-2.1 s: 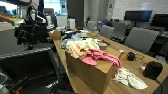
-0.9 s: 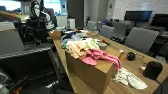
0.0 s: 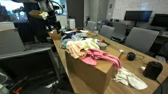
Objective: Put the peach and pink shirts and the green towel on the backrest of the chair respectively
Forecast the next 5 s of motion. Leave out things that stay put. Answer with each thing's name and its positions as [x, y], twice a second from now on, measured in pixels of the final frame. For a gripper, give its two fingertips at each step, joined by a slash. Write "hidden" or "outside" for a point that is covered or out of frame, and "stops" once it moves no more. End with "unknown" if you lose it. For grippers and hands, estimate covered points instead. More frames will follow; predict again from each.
peach shirt: [75, 49] [75, 49] [75, 49] [75, 49] [75, 49] [75, 49] [75, 49] [73, 47] [69, 44] [64, 41] [57, 39]
gripper: [58, 34]/[51, 31] [66, 35]/[60, 33] [70, 38]/[64, 36] [73, 44]/[68, 41] [73, 48]/[69, 45] [72, 49]/[68, 46] [71, 48]/[69, 47] [69, 45]/[68, 45] [64, 39]/[64, 39] [59, 34]/[58, 34] [52, 30]/[51, 30]

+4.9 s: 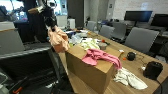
peach shirt: [59, 40] [51, 38] [43, 39] [36, 41] [29, 44] [22, 46] [20, 46] [17, 47] [14, 49] [12, 50] [13, 54]
gripper: [53, 31]/[53, 31] [47, 29]/[46, 29] [39, 32]/[38, 32] [30, 37]/[29, 37] [21, 39]/[20, 39] [16, 41]/[15, 41] [15, 41]/[13, 41] [12, 41]/[10, 41] [1, 44]/outside outside [0, 47]/outside

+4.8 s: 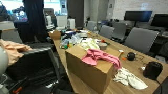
peach shirt: [11, 51] [15, 58] [19, 64] stops
gripper: outside [4, 45]/outside [11, 41]/outside [33, 37]/[21, 40] [52, 35]/[43, 35] [64, 35]/[57, 34] [72, 38]/[67, 36] [76, 41]/[73, 37] [80, 44]/[77, 40] [80, 48]/[79, 44] [80, 53]/[79, 48]

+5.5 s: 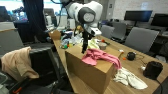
pink shirt: [100, 57] [100, 57] [100, 57] [100, 57] [100, 57] [100, 58] [99, 57] [93, 52] [84, 50] [76, 50] [67, 50]
gripper: [83, 53]/[83, 47] [88, 53]/[88, 47] [90, 53]/[91, 48] [90, 52]/[91, 46] [90, 52]/[90, 49] [89, 52]/[89, 52] [89, 49]/[89, 49] [83, 38]/[83, 38] [75, 31]/[75, 31] [68, 31]/[68, 31] [60, 29]/[60, 29]

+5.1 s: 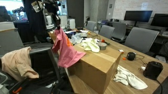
pink shirt: [66, 50] [62, 47] [56, 44] [50, 42] [47, 41] [46, 40] [41, 34] [39, 34] [38, 35] [38, 36] [39, 40]
gripper: [59, 29]/[59, 29] [55, 26]/[55, 26] [48, 22]/[48, 22] [43, 20]/[43, 20] [40, 19]/[40, 19] [40, 19]/[40, 19] [36, 17]/[36, 17] [33, 16]/[32, 16] [32, 16]/[31, 16] [30, 19]/[30, 19] [31, 27]/[30, 27]

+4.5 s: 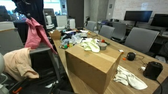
pink shirt: [38, 36] [39, 41] [40, 45] [40, 48] [39, 50] [39, 51] [38, 53] [38, 55] [37, 57] stops
gripper: [30, 19]/[29, 19] [31, 27]/[31, 27] [28, 31]/[28, 32] [20, 33]/[20, 33] [20, 39]/[20, 40] [18, 44]/[18, 44] [17, 47]/[16, 47] [17, 50]/[15, 51] [21, 49]/[12, 52] [30, 44]/[20, 46] [42, 34]/[33, 35]

